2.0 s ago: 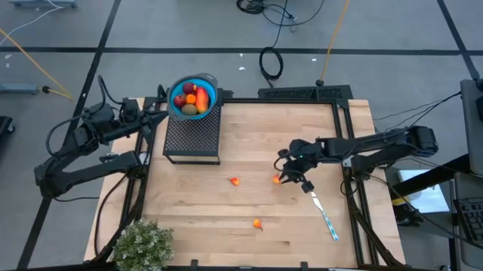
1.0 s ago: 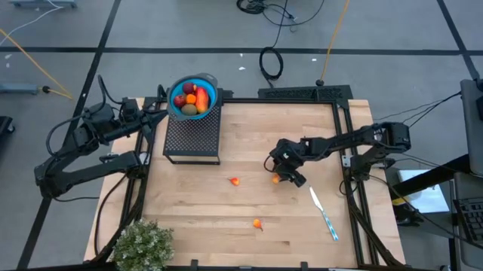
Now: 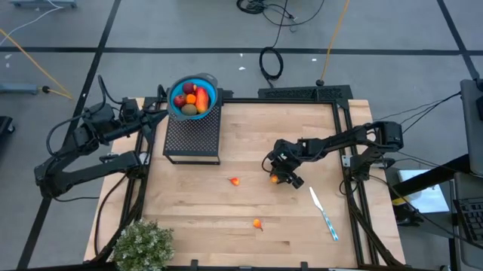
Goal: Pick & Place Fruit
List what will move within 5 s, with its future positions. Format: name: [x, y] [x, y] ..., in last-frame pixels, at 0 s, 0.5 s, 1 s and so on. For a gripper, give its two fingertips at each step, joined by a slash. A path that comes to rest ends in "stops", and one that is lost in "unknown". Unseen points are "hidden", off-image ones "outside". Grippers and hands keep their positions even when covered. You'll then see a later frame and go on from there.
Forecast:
orange-red cherry: [275, 178] [275, 178] [273, 159] [273, 135] [269, 123] [264, 125] [264, 128] [263, 130] stops
robot's left gripper: [169, 111]/[169, 112] [169, 111]/[169, 112] [177, 115]/[178, 115] [203, 111]/[203, 112] [228, 115]/[228, 123] [247, 120]/[250, 132] [258, 123]/[264, 137] [263, 124]/[269, 137] [262, 125]/[268, 138] [263, 128]/[267, 136] [264, 130]/[266, 134]
robot's right gripper: [276, 183]/[270, 176] [276, 180]/[272, 175] [272, 164]/[270, 160] [272, 137]/[272, 132] [267, 123]/[268, 118] [262, 125]/[263, 120] [263, 126]/[264, 121] [262, 131]/[263, 126] stops

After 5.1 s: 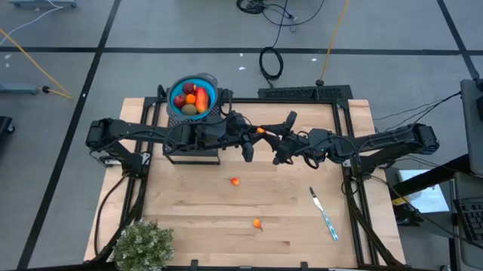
orange-red cherry: [260, 130] [260, 130] [247, 124] [216, 110] [204, 100] [203, 95] [204, 95] [203, 94] hidden hidden [194, 88]
robot's left gripper: [264, 130]/[266, 134] [264, 130]/[266, 134] [252, 124]/[254, 128] [218, 109]/[221, 112] [202, 98]/[206, 101] [199, 94]/[203, 97] [205, 97]/[208, 100] [201, 96]/[205, 99] [198, 96]/[206, 101] [191, 96]/[199, 102] [190, 111]/[195, 120]
robot's right gripper: [259, 132]/[260, 127] [259, 134]/[262, 124] [265, 129]/[268, 120] [266, 130]/[266, 130] [273, 147]/[273, 147] [288, 154]/[288, 154] [296, 155]/[296, 155] [296, 155]/[296, 155] [296, 155]/[296, 155] [295, 152]/[295, 152] [290, 158]/[290, 158]

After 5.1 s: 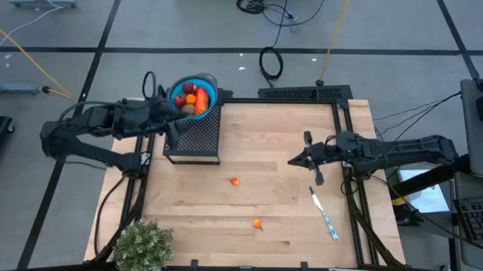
robot's left gripper: [190, 114]/[195, 123] [195, 129]/[199, 138] [186, 139]/[188, 148] [177, 141]/[178, 150] stops
robot's right gripper: [288, 162]/[288, 162] [281, 185]/[281, 185] [262, 199]/[262, 199] [253, 225]/[253, 225] [260, 222]/[260, 222] [260, 225]/[260, 220] [258, 231]/[260, 219] [255, 228]/[257, 216] [257, 231]/[258, 219] [256, 226]/[257, 218] [253, 226]/[253, 220]

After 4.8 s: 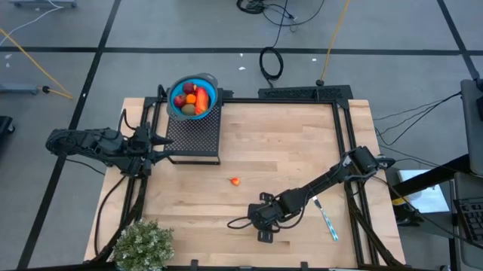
yellow-orange cherry: hidden [250, 222] [233, 196] [224, 175] [222, 169] [224, 165] [226, 165] stops
robot's left gripper: [175, 143]/[176, 153] [176, 146]/[175, 156] [180, 155]/[177, 164] [200, 159]/[197, 170] [213, 165]/[212, 175] [220, 166]/[219, 173] [223, 162]/[222, 167] [229, 163]/[228, 168] stops
robot's right gripper: [256, 225]/[256, 219] [248, 224]/[248, 219] [231, 202]/[231, 196] [223, 179]/[223, 173] [221, 172]/[220, 165] [223, 166]/[223, 160] [226, 165]/[225, 159] [226, 167]/[226, 161] [227, 167]/[226, 161] [227, 168]/[226, 161] [228, 171]/[228, 162]

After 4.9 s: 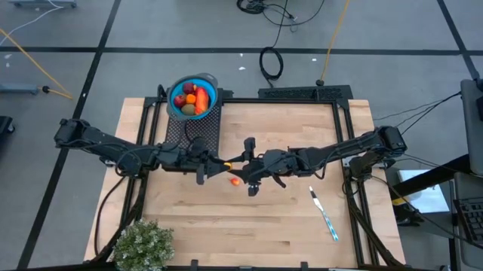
yellow-orange cherry: [228, 166] [228, 156] [227, 147] [228, 129] [219, 112] [209, 99] [207, 95] [206, 96] [206, 99] [207, 102] [208, 103]
robot's left gripper: [230, 165]/[230, 167] [230, 165]/[230, 167] [231, 154]/[231, 157] [231, 129]/[232, 133] [218, 106]/[222, 109] [207, 96]/[212, 99] [205, 91]/[209, 95] [206, 94]/[210, 98] [204, 94]/[210, 101] [208, 81]/[215, 88] [230, 126]/[233, 137]
robot's right gripper: [228, 170]/[228, 162] [236, 173]/[235, 161] [262, 165]/[262, 159] [279, 159]/[279, 158] [299, 157]/[299, 157] [311, 160]/[311, 160] stops

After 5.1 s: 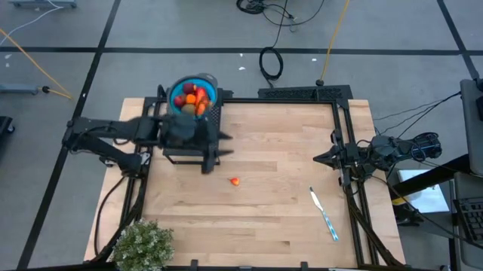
robot's left gripper: [232, 136]/[233, 149] [236, 170]/[234, 182] [241, 180]/[238, 190] [239, 183]/[236, 193] [240, 183]/[238, 193] [240, 182]/[238, 192] [239, 178]/[238, 188] [237, 177]/[235, 187] [237, 177]/[236, 186] [236, 180]/[235, 187] [244, 177]/[244, 183]
robot's right gripper: [313, 159]/[313, 159] [313, 159]/[313, 159] [312, 161]/[312, 161] [312, 161]/[312, 161] [318, 166]/[318, 166] [310, 174]/[310, 174] [307, 176]/[307, 176] stops

